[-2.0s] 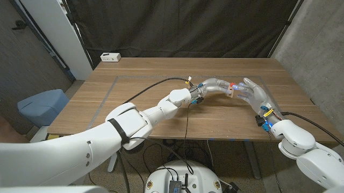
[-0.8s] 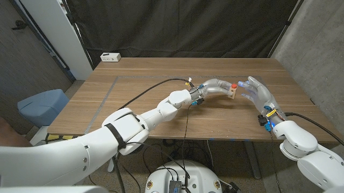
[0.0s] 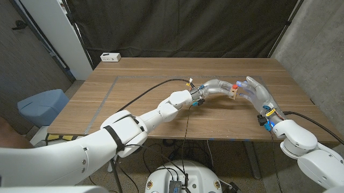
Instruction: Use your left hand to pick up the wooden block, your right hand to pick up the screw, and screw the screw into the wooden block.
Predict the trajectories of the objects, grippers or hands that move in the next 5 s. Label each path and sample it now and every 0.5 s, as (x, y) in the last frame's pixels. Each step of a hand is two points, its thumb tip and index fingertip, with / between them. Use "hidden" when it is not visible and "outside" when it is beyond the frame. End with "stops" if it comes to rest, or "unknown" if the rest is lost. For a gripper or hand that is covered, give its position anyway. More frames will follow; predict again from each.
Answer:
wooden block with holes: (233, 93) (234, 93) (234, 93) (234, 93) (233, 93) (232, 93) (231, 92) (230, 92) (228, 91) (226, 90) (225, 90)
red screw: (235, 87) (236, 87) (236, 87) (236, 87) (235, 87) (234, 87) (233, 86) (232, 85) (230, 85) (228, 84) (226, 83)
left robot hand: (232, 94)/(233, 88) (233, 95)/(234, 88) (233, 94)/(234, 88) (233, 94)/(234, 88) (233, 95)/(234, 88) (232, 95)/(233, 88) (231, 94)/(232, 87) (229, 93)/(230, 86) (227, 92)/(228, 86) (225, 91)/(226, 85) (223, 90)/(225, 84)

